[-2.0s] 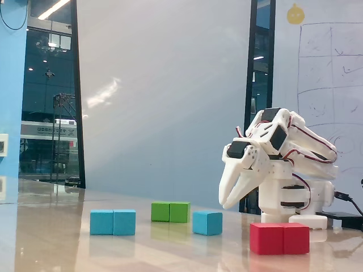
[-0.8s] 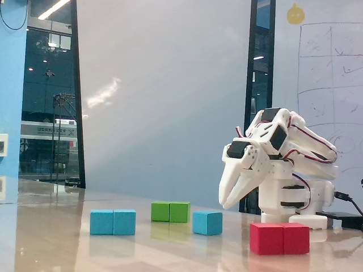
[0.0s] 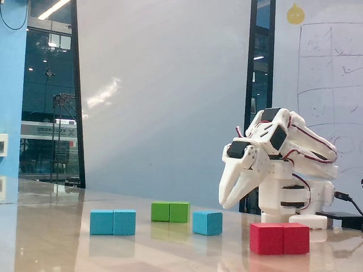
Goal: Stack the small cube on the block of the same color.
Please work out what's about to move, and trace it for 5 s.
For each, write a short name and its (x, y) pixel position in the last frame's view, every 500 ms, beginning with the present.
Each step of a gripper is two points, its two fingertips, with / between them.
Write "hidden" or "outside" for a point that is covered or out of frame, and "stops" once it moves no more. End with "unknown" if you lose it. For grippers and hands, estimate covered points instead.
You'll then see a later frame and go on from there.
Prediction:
small blue cube: (207, 223) (207, 223) (207, 223) (207, 223) (207, 223) (207, 223) (207, 223) (207, 223) (207, 223) (200, 208) (193, 192)
gripper: (224, 207)/(224, 206) (226, 209)/(226, 209) (203, 160)/(202, 159) (219, 179)/(218, 179) (219, 200)/(218, 200) (220, 200)/(186, 190) (231, 218)/(195, 221) (224, 222)/(186, 224) (220, 226)/(188, 227) (219, 231)/(205, 231) (207, 219)/(192, 218)

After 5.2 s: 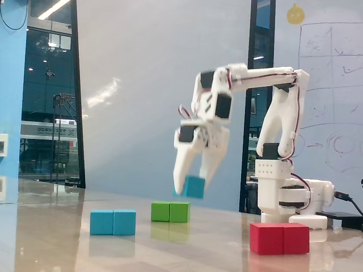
small blue cube: (190, 186) (153, 169) (135, 183) (128, 198) (126, 200) stops
gripper: (196, 197)/(180, 194) (163, 174)/(146, 168) (136, 197)/(117, 194) (136, 209)/(117, 207) (133, 210)/(114, 208) (135, 212)/(93, 210) (132, 210)/(89, 207) (128, 206)/(86, 203) (142, 195)/(135, 194) (179, 182)/(176, 181) (216, 195)/(213, 192)

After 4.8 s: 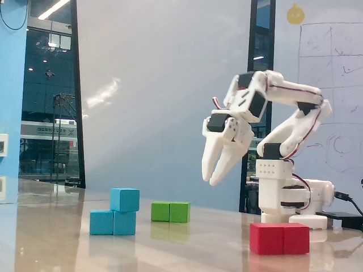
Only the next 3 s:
gripper: (210, 184)/(207, 181) (223, 212)/(220, 210) (225, 207)/(222, 204) (222, 207)/(219, 204) (226, 207)/(223, 204) (226, 207)/(223, 204) (223, 207)/(220, 204)

